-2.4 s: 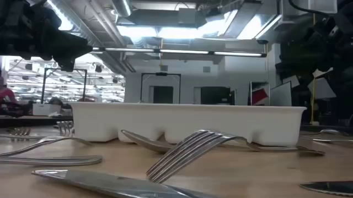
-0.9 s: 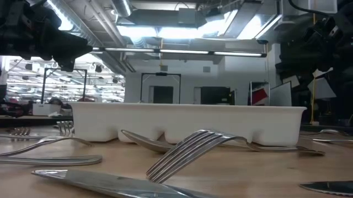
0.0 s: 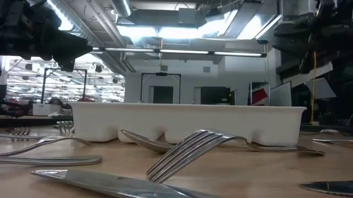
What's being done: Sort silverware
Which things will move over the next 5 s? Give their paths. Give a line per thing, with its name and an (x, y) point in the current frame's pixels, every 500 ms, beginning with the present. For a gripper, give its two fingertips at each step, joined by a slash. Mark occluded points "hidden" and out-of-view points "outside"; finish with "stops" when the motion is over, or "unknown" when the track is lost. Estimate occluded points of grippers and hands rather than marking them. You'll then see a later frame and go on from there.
silver fork: (322, 133) (322, 133) (322, 133) (322, 133) (322, 133) (322, 133) (322, 133) (322, 132) (319, 132) (320, 119) (312, 84)
robot's left gripper: (92, 49)/(87, 43) (94, 47)/(91, 41) (96, 50)/(94, 44) stops
robot's right gripper: (273, 35)/(272, 46) (271, 52)/(277, 59) (275, 90)/(285, 94) (294, 104)/(295, 108) (328, 122)/(324, 122) (320, 123)/(317, 123) (315, 122)/(307, 122) (324, 132)/(314, 132) (326, 138)/(324, 138) (321, 121)/(320, 121) (303, 86)/(303, 86)

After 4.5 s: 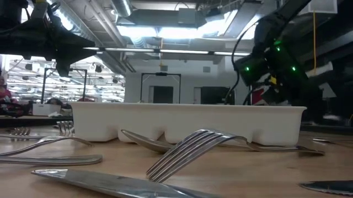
silver fork: (320, 119) (312, 84) (268, 88) (225, 93) (213, 99) (210, 105) hidden hidden hidden hidden hidden
robot's left gripper: (96, 52)/(95, 45) (96, 52)/(95, 45) (96, 53)/(95, 44) (96, 49)/(95, 40) (96, 49)/(95, 41) (96, 49)/(95, 41) (96, 45)/(94, 36) (111, 20)/(110, 11) (111, 73)/(116, 70) (111, 112)/(117, 111) (114, 124)/(120, 123)
robot's right gripper: (321, 121)/(320, 121) (303, 86)/(303, 86) (210, 66)/(210, 66) (213, 94)/(214, 95) (210, 109)/(211, 109) (209, 108)/(212, 110) (207, 98)/(215, 102) (205, 50)/(210, 55) (221, 27)/(224, 33) (230, 27)/(232, 32) (231, 28)/(233, 33)

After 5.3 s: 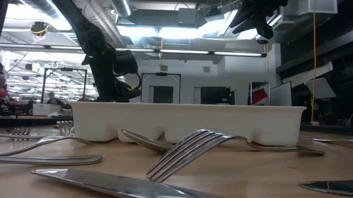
silver table knife: hidden hidden hidden (119, 100) (128, 98) (137, 97) (141, 99) (138, 105) hidden hidden hidden
robot's left gripper: (115, 128)/(121, 127) (114, 129)/(115, 129) (113, 120)/(114, 120) (122, 98)/(123, 97) (126, 83)/(128, 82) (144, 86)/(146, 84) (151, 118)/(153, 116) (151, 120)/(160, 113) (157, 85)/(165, 76) (154, 35)/(158, 24) (148, 38)/(152, 29)
robot's right gripper: (231, 28)/(233, 33) (231, 28)/(233, 33) (231, 28)/(233, 33) (231, 28)/(233, 33) (231, 28)/(233, 33) (231, 30)/(233, 34) (238, 39)/(240, 43) (254, 53)/(258, 55) (269, 62)/(273, 63) (273, 92)/(279, 93) (283, 115)/(289, 115)

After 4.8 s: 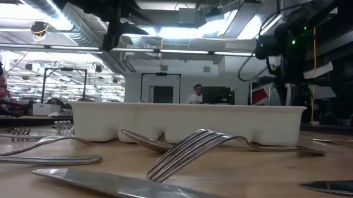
silver table knife: hidden hidden hidden hidden hidden hidden hidden (213, 80) (192, 52) (175, 39) (168, 41)
robot's left gripper: (150, 33)/(153, 23) (145, 46)/(148, 37) (145, 46)/(148, 38) (145, 46)/(148, 38) (145, 46)/(149, 38) (145, 46)/(149, 38) (145, 46)/(149, 38) (145, 46)/(149, 38) (141, 31)/(143, 22) outside outside
robot's right gripper: (284, 108)/(290, 108) (286, 125)/(292, 125) (288, 132)/(293, 132) (288, 133)/(291, 133) (280, 132)/(283, 132) (266, 126)/(268, 127) (246, 117)/(249, 118) (215, 84)/(215, 86) (190, 46)/(190, 48) (174, 43)/(173, 43) (172, 54)/(171, 52)

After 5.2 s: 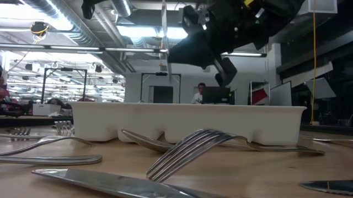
robot's left gripper: outside outside outside outside outside (125, 7)/outside (108, 67)/(113, 63) (95, 99)/(100, 98) (99, 121)/(104, 121) (100, 127)/(104, 128) (96, 131)/(97, 131)
robot's right gripper: (168, 60)/(166, 57) (163, 95)/(161, 92) (162, 111)/(160, 108) (157, 106)/(155, 103) (163, 114)/(159, 108) (161, 98)/(158, 88) (165, 64)/(165, 60) (190, 32)/(191, 34) (223, 16)/(226, 19) (231, 7)/(233, 12) (234, 4)/(236, 9)

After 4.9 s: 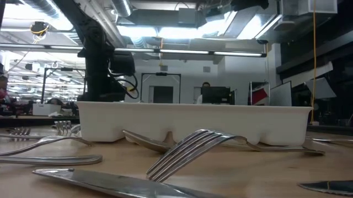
silver table knife: hidden hidden (91, 118) (113, 100) (142, 76) (180, 43) (166, 76) (162, 94) hidden hidden hidden
silver fork: (65, 129) (65, 129) (54, 129) stops
robot's left gripper: (96, 131)/(98, 132) (97, 128)/(98, 128) (97, 118)/(97, 118) (110, 101)/(110, 101) (143, 79)/(143, 78) (178, 48)/(176, 49) (168, 82)/(165, 83) (161, 101)/(157, 102) (165, 110)/(156, 112) (154, 84)/(146, 84) (129, 55)/(123, 52)
robot's right gripper: (232, 6)/(234, 10) (259, 5)/(261, 10) (266, 49)/(269, 54) (265, 79)/(267, 84) (263, 81)/(266, 86) (263, 82)/(267, 87) (262, 82)/(269, 87) (262, 81)/(269, 87) (262, 81)/(269, 87) (262, 92)/(270, 97) (261, 117)/(271, 122)

